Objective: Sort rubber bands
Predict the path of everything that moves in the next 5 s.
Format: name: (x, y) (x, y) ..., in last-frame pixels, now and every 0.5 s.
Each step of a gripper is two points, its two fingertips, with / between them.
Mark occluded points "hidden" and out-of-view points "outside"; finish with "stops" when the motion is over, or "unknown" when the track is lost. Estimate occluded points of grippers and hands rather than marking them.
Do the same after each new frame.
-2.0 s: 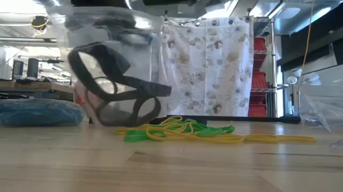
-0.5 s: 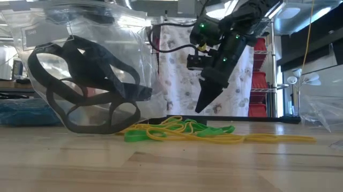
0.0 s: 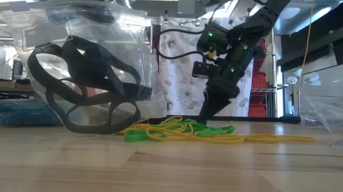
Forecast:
clear zip bag with black bands: (86, 67) (89, 66) (100, 63) (110, 59) (121, 56) (129, 49) (129, 42) (131, 51) (137, 63) (135, 76) (131, 76)
wide black rubber band: (178, 121) (177, 121) hidden hidden hidden hidden (150, 11) (150, 23) (153, 37) (140, 47) (131, 46)
robot's left gripper: (112, 25)/(112, 25) (116, 25)/(116, 25) (116, 24)/(116, 24) (117, 24)/(117, 24) (138, 14)/(138, 14) outside outside outside (156, 10)/(156, 10) (140, 38)/(140, 38) (140, 38)/(140, 37)
robot's right gripper: (200, 121)/(199, 119) (190, 128)/(190, 124) (200, 131)/(200, 130) (207, 80)/(207, 81) outside outside (145, 4)/(145, 5) (151, 38)/(152, 38) (151, 40)/(152, 43) (146, 31)/(154, 46) (152, 8)/(151, 25)

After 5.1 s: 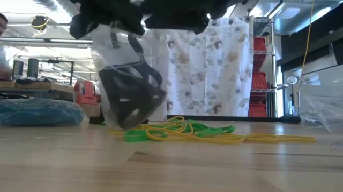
clear zip bag with black bands: (130, 75) (131, 76) (129, 71) (128, 70) (126, 70) (132, 69) (129, 65) (123, 61) (101, 43) (91, 43) (89, 48)
wide black rubber band: (130, 45) (130, 50) (131, 45) (136, 51) (135, 51) (141, 51) (134, 52) (124, 53) (95, 30) (84, 31) (82, 36)
robot's left gripper: (142, 35)/(142, 35) (143, 32)/(143, 32) (144, 30)/(144, 30) (148, 25)/(148, 25) (145, 30)/(145, 30) (150, 29)/(150, 29) (161, 15)/(161, 15) (147, 20)/(147, 20) (111, 5)/(111, 5) (103, 13)/(103, 12) (102, 15)/(102, 15)
robot's right gripper: (142, 14)/(146, 27) (146, 30)/(155, 40) (163, 25)/(158, 22) (158, 59)/(157, 55) (173, 7)/(173, 7) outside (140, 9)/(141, 11) outside (163, 31)/(165, 31) (140, 95)/(146, 95) (125, 115)/(140, 119)

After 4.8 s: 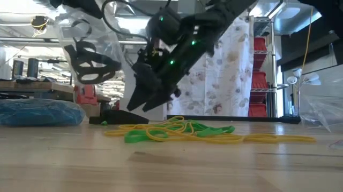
clear zip bag with black bands: (89, 48) (89, 47) (90, 47) (87, 47) (86, 47) (84, 47) (88, 45) (113, 42) (140, 21) (137, 35) (146, 34)
wide black rubber band: (83, 36) (81, 35) (84, 35) (81, 34) (81, 36) (79, 35) (81, 33) (100, 26) (121, 8) (128, 22) (140, 25)
wide black rubber band: (124, 117) (125, 117) (123, 117) (122, 117) (120, 118) (128, 75) (134, 40) hidden hidden hidden hidden
robot's left gripper: (102, 15)/(102, 15) (102, 15)/(103, 15) (103, 15)/(103, 15) (103, 14)/(103, 14) (103, 15)/(104, 15) (101, 13)/(101, 13) (103, 13)/(103, 12) outside outside outside outside
robot's right gripper: (129, 108)/(143, 110) (116, 108)/(129, 118) (116, 112)/(131, 114) (113, 122)/(129, 122) (117, 124)/(126, 123) (122, 117)/(122, 117) (133, 20)/(133, 20) outside outside outside outside

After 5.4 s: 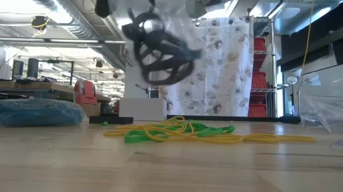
clear zip bag with black bands: (154, 33) (155, 35) (165, 30) (170, 29) (169, 32) (167, 32) (163, 33) (157, 39) (152, 47) (149, 56) (149, 55)
wide black rubber band: (150, 27) (150, 31) (159, 25) (164, 24) (163, 28) (162, 30) (159, 34) (155, 37) (147, 47) (141, 58) (142, 57)
wide black rubber band: (142, 3) (146, 4) (160, 2) (170, 2) (171, 3) (171, 5) (169, 10) (180, 20) (175, 27) (166, 33) (162, 30)
robot's left gripper: outside outside outside outside outside outside outside outside (162, 12)/(162, 12) (159, 17)/(159, 17) (159, 17)/(159, 17)
robot's right gripper: outside outside outside outside (198, 4)/(198, 3) outside (162, 13)/(162, 13) (170, 40)/(170, 40) (164, 21)/(166, 27) (191, 10)/(185, 19) (185, 26)/(185, 24)

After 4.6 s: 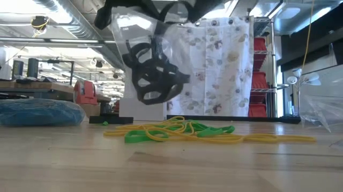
clear zip bag with black bands: (152, 55) (148, 55) (147, 51) (148, 51) (150, 53) (152, 53) (145, 52) (114, 46) (104, 42) stops
wide black rubber band: (145, 57) (141, 57) (139, 50) (140, 50) (141, 56) (143, 49) (138, 52) (110, 48) (101, 43) stops
wide black rubber band: (169, 32) (160, 30) (154, 29) (153, 32) (156, 33) (160, 47) (153, 50) (120, 48) (109, 44) stops
robot's left gripper: (159, 17)/(159, 17) (159, 17)/(159, 17) (160, 13)/(160, 13) (160, 14)/(161, 13) (161, 13)/(161, 13) (151, 27)/(151, 27) (147, 18)/(147, 18) (122, 17)/(122, 17) (111, 14)/(111, 14) stops
robot's right gripper: (201, 13)/(193, 21) (175, 10)/(177, 11) (156, 10)/(159, 11) (169, 19)/(167, 15) (167, 42)/(165, 38) (172, 12)/(172, 12) (168, 12)/(168, 14) (162, 29)/(162, 32) (126, 85)/(128, 83) (112, 120)/(112, 111) (109, 123)/(108, 116)

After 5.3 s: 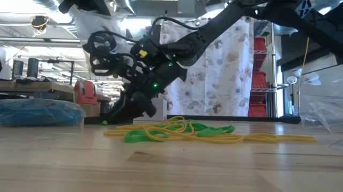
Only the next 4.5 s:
clear zip bag with black bands: (103, 43) (105, 43) (101, 42) (98, 51) (96, 60) (99, 54) (104, 44) (109, 36) (109, 35) (103, 44)
wide black rubber band: (101, 44) (102, 44) (97, 41) (92, 52) (87, 63) (90, 53) (95, 39) (100, 33) (100, 34) (95, 36)
wide black rubber band: (108, 44) (110, 44) (106, 39) (105, 48) (103, 56) (106, 47) (111, 34) (115, 31) (115, 34) (111, 37)
wide black rubber band: (108, 120) (117, 117) (123, 97) (111, 65) (98, 33) (106, 25) (118, 22) (125, 23) (126, 30) (123, 41)
robot's left gripper: (111, 16)/(111, 16) (111, 16)/(111, 16) (111, 11)/(111, 11) (120, 2)/(120, 2) (121, 13)/(121, 13) (121, 11)/(121, 10) outside outside outside outside
robot's right gripper: (110, 129)/(109, 123) (120, 135)/(120, 134) (127, 88)/(127, 88) outside outside outside outside outside outside outside

